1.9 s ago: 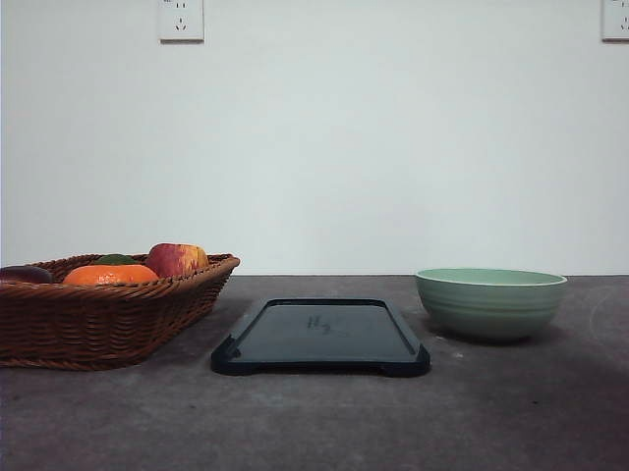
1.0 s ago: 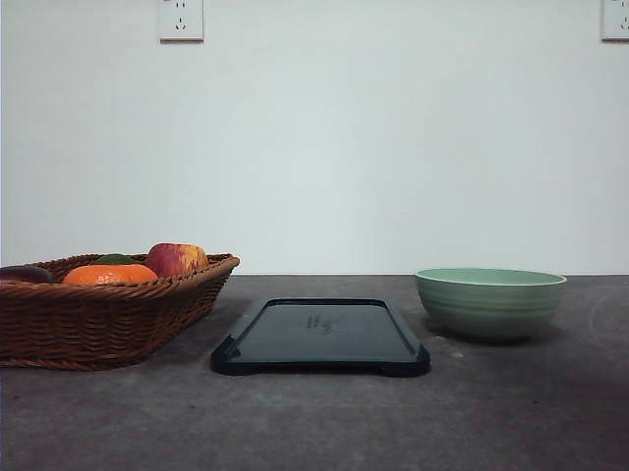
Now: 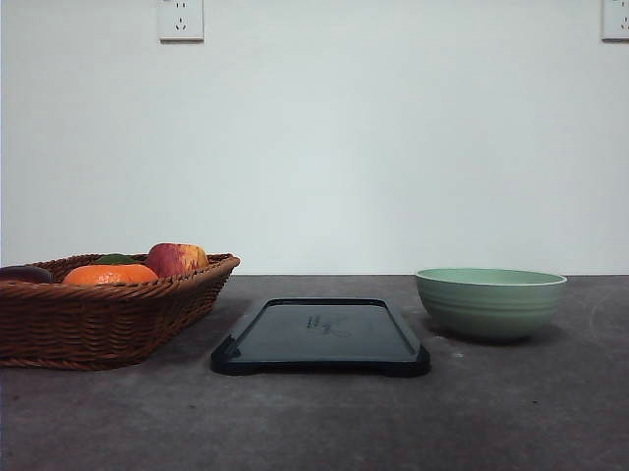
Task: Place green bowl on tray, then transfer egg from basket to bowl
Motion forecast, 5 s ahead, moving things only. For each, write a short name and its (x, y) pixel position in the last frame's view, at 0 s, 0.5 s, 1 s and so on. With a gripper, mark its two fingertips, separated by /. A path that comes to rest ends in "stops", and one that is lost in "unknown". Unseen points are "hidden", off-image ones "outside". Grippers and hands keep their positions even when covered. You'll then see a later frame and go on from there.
green bowl: (490, 304) (490, 304) (490, 304) (490, 304) (490, 304) (490, 302) (478, 285) (388, 205) (339, 233) (332, 277) (330, 292)
robot's left gripper: outside outside outside/(28, 74) stops
robot's right gripper: outside (587, 114)/(588, 115) (577, 133)/(612, 147) (592, 167)/outside (542, 243)/(578, 251) (543, 295)/(549, 296) (550, 269)/(550, 269) (450, 178)/(450, 179) (387, 231)/(388, 231) (384, 273)/(384, 274) (380, 276)/(386, 277)

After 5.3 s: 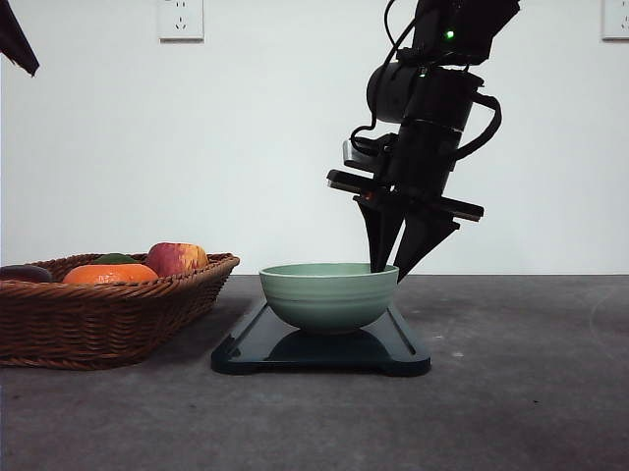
brown egg: hidden hidden hidden hidden hidden hidden hidden hidden (100, 230) (156, 155) (233, 160)
robot's left gripper: outside/(30, 74) outside/(29, 75) outside/(25, 80) (40, 144)/(83, 119) (89, 206)/(136, 192) (87, 266)/(135, 259) (93, 300)/(140, 294) (105, 308)/(130, 305) (99, 276)/(124, 273) (150, 155)/(173, 147) (260, 133)/(281, 124)
robot's right gripper: (372, 285)/(385, 288) (381, 189)/(395, 192) (445, 182)/(461, 186) (481, 192)/(497, 196) stops

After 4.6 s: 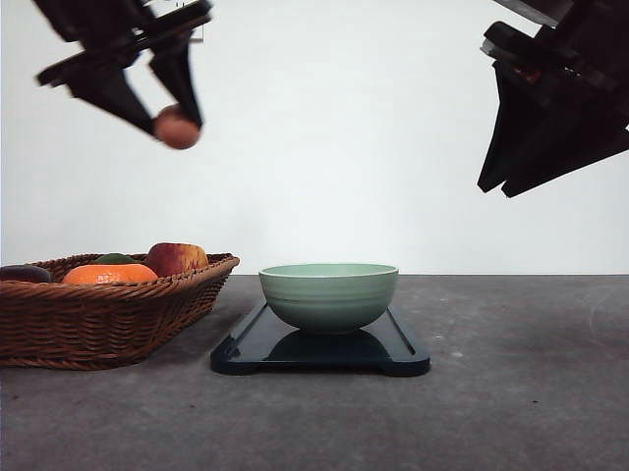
brown egg: (177, 128) (253, 172) (317, 220) (326, 277) hidden hidden hidden hidden hidden hidden hidden
robot's left gripper: (176, 137)/(198, 129) (274, 151)/(295, 142) (323, 221)/(344, 215) (328, 287)/(351, 284) (330, 295)/(358, 291) (326, 296)/(355, 292) (288, 226)/(317, 219) (180, 140)/(210, 129) (47, 178)/(82, 166) (63, 173)/(63, 173) outside
robot's right gripper: (478, 191)/(494, 195) (478, 191)/(494, 195) (478, 191)/(494, 195) (478, 191)/(494, 195) (479, 191)/(495, 196) (479, 191)/(495, 196) (484, 198)/(500, 202) (485, 199)/(502, 204) (487, 202)/(504, 206) (500, 215)/(501, 216) (500, 215)/(501, 216)

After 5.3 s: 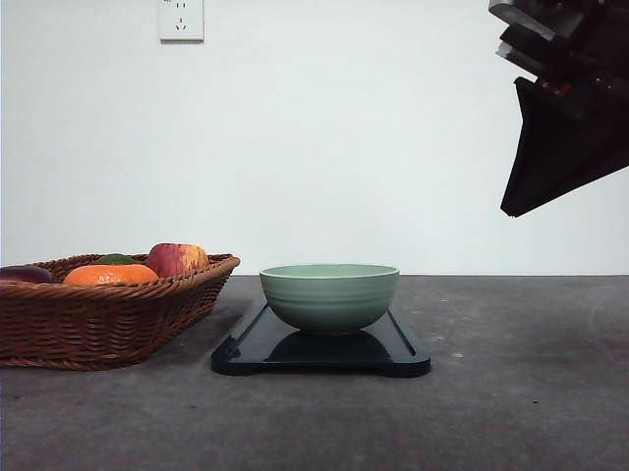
robot's right gripper: (499, 215)/(501, 216) (499, 215)/(501, 215) (501, 214)/(503, 215) (623, 173)/(625, 173) outside outside stops

